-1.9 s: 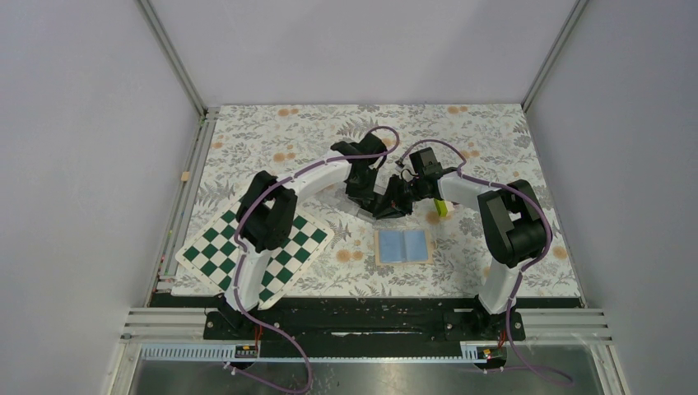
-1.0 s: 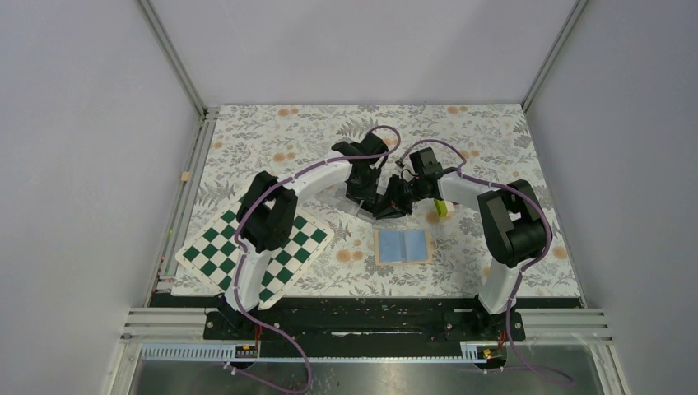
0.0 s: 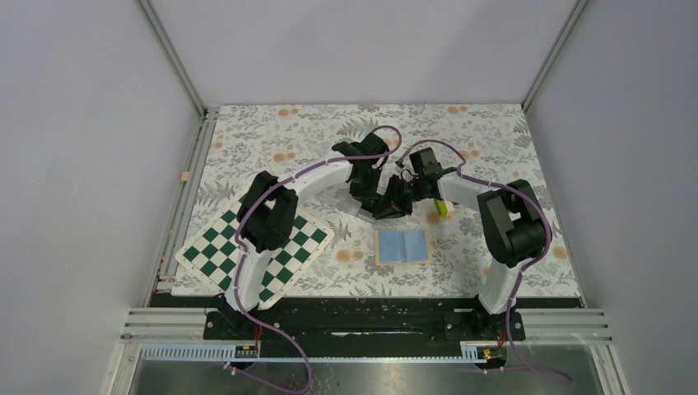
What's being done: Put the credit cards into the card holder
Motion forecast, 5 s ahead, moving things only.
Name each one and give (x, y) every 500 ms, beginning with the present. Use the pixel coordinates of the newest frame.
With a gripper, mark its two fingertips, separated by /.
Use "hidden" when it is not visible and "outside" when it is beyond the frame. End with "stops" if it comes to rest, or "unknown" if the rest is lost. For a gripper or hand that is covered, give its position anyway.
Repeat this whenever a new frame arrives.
robot's right gripper: (374, 216)/(376, 217) (373, 216)/(376, 217) (373, 217)/(375, 218) (374, 217)/(376, 218) (374, 217)/(376, 218) (374, 217)/(376, 219) (374, 217)/(376, 219) (374, 217)/(376, 219) (378, 213)/(384, 216) (389, 203)/(399, 207) (393, 203)/(403, 207)

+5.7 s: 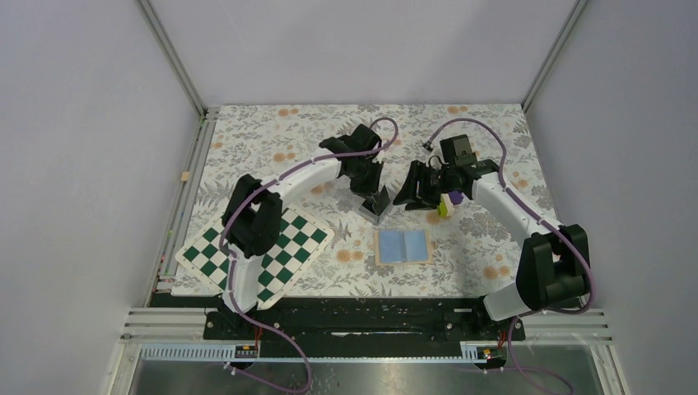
black credit card: (380, 199) (371, 177) (373, 185) (373, 188) (373, 191) (373, 192) (410, 212) (418, 231) (414, 237) (408, 237) (406, 239)
robot's left gripper: (377, 200)/(377, 200) (363, 184)/(364, 184) (365, 190)/(365, 189) (365, 193)/(365, 193) (365, 197)/(365, 197) (363, 201)/(366, 197) (354, 229)/(367, 221) (361, 251)/(367, 248) (367, 251)/(370, 250) stops
robot's right gripper: (394, 202)/(405, 207) (396, 195)/(410, 202) (394, 192)/(400, 203) (384, 189)/(387, 197) (377, 189)/(377, 193) (375, 191)/(375, 191) (413, 210)/(413, 210) (421, 230)/(421, 230) (416, 235)/(416, 235) (412, 235)/(412, 235) (407, 237)/(407, 237)

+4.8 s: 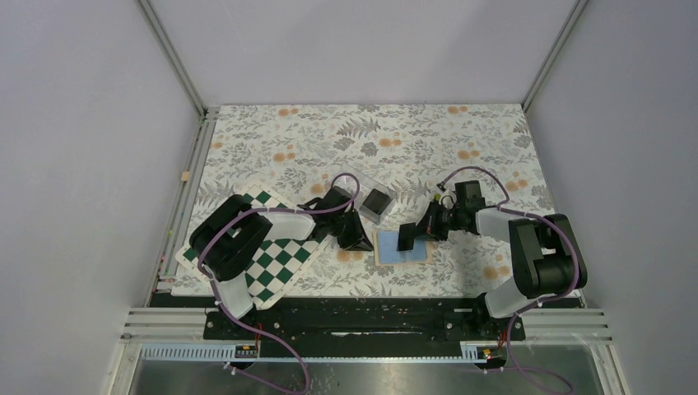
black credit card: (406, 237) (406, 241) (406, 246) (404, 247) (398, 248) stops
robot's left gripper: (372, 248)/(373, 248) (373, 248)/(374, 247) (373, 247)/(374, 247) (374, 248)/(374, 247) (374, 248)/(374, 247) (374, 248)/(375, 248) (378, 253)/(379, 253) (378, 254)/(379, 254) (374, 247)/(383, 245) (380, 249)/(389, 247) (382, 249)/(390, 247)
robot's right gripper: (409, 236)/(409, 236) (408, 240)/(408, 240) (409, 246)/(409, 246) (406, 246)/(406, 246) (401, 247)/(401, 247) (398, 249)/(408, 254) (390, 248)/(402, 253) (384, 247)/(400, 254) (392, 249)/(411, 254) (405, 256)/(407, 256) (408, 258)/(408, 258)

